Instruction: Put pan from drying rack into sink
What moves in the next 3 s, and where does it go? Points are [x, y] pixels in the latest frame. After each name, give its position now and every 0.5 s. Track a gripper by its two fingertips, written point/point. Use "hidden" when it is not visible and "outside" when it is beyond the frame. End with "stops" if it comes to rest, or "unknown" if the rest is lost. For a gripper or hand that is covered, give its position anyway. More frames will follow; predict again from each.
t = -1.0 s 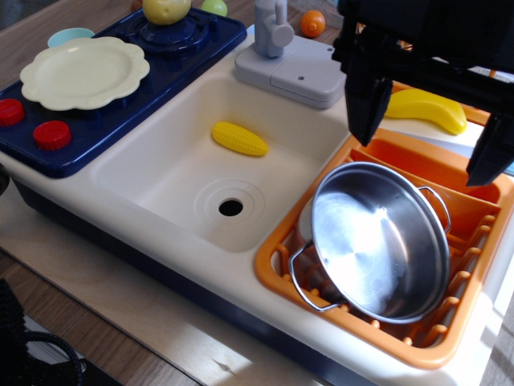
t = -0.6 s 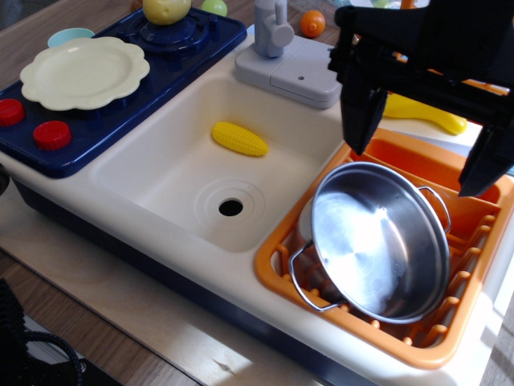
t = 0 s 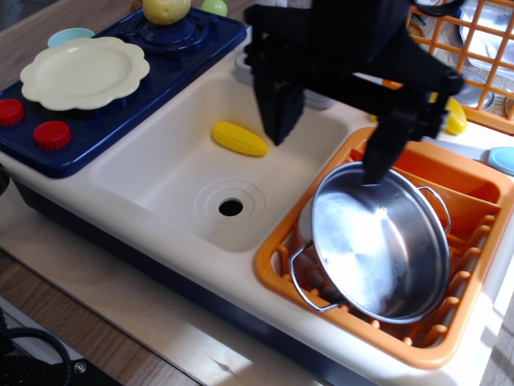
silver two-handled pan: [373, 244] [373, 244] [373, 244] [384, 231] [313, 193] [221, 150] [165, 125]
black robot gripper: [277, 144]/[372, 183] [261, 191]/[345, 228] [282, 215]/[328, 234] [299, 206]/[319, 211] [236, 165]/[252, 169] [155, 121]/[169, 126] [107, 95]/[120, 100]

